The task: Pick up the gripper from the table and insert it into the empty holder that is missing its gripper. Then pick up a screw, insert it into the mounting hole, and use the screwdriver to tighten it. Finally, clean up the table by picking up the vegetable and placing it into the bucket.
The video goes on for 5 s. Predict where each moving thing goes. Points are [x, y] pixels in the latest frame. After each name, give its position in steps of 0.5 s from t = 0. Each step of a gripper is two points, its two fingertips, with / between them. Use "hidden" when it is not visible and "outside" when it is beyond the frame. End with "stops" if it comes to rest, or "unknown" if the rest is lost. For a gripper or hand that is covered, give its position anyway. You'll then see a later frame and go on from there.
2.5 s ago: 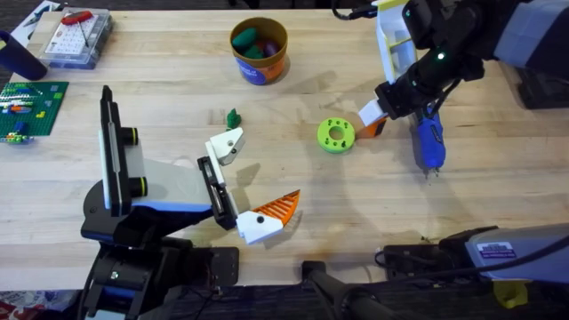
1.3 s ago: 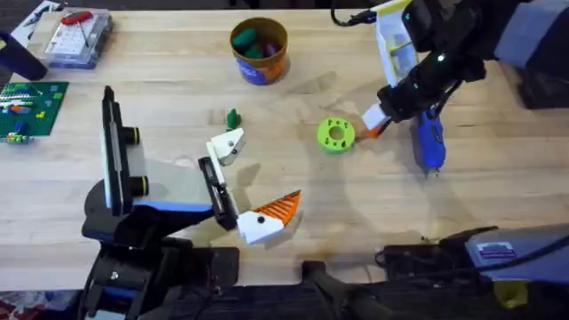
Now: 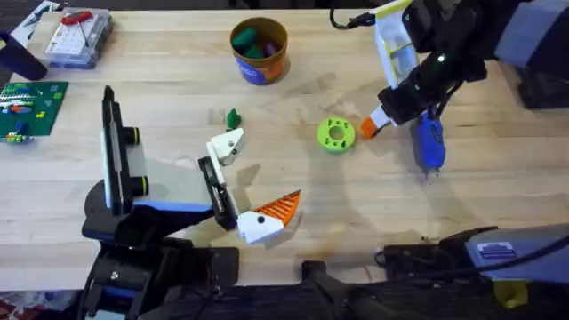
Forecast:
orange ribbed gripper finger: [373, 127] [385, 103] [373, 59] [349, 61] [322, 74] [296, 88] [294, 131] [288, 146] [279, 155] [277, 154] [270, 159]
robot's right gripper: [383, 125]/[383, 125] [394, 108]/[394, 108] [393, 60]/[393, 60] [382, 38]/[382, 38] [327, 69]/[327, 69] [316, 95]/[316, 95] [320, 132]/[320, 132] [311, 146]/[311, 146] [302, 153]/[302, 153] [302, 151]/[302, 151] [292, 158]/[292, 158]

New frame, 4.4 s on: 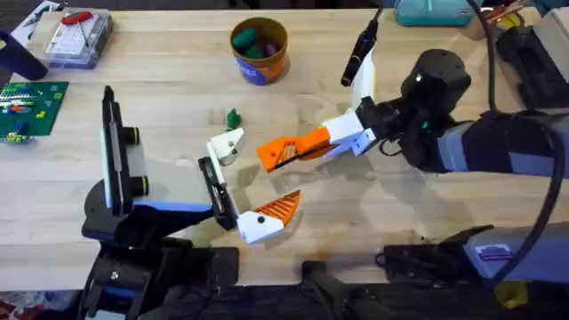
orange ribbed gripper finger: [278, 153] [271, 159] [264, 159] [260, 157] [258, 155] [257, 154] [256, 153] [255, 151] [253, 150] [250, 148] [247, 145]
robot's right gripper: [302, 151]/[302, 151] [294, 158]/[294, 158] [287, 158]/[287, 158] [283, 156]/[283, 156] [281, 154]/[281, 154] [281, 153]/[281, 153] [279, 153]/[279, 153] [277, 150]/[277, 150] [275, 149]/[275, 149] [265, 145]/[265, 145] [260, 141]/[260, 141]

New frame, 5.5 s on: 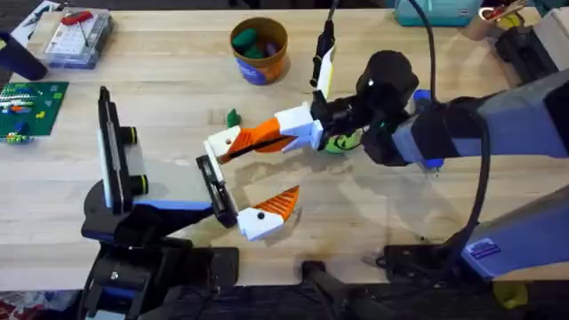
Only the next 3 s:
robot's right gripper: [257, 141]/[257, 141] [257, 141]/[257, 141] [252, 129]/[259, 151] [252, 128]/[258, 150] [258, 119]/[271, 142] [316, 83]/[339, 103] [348, 122]/[391, 116]

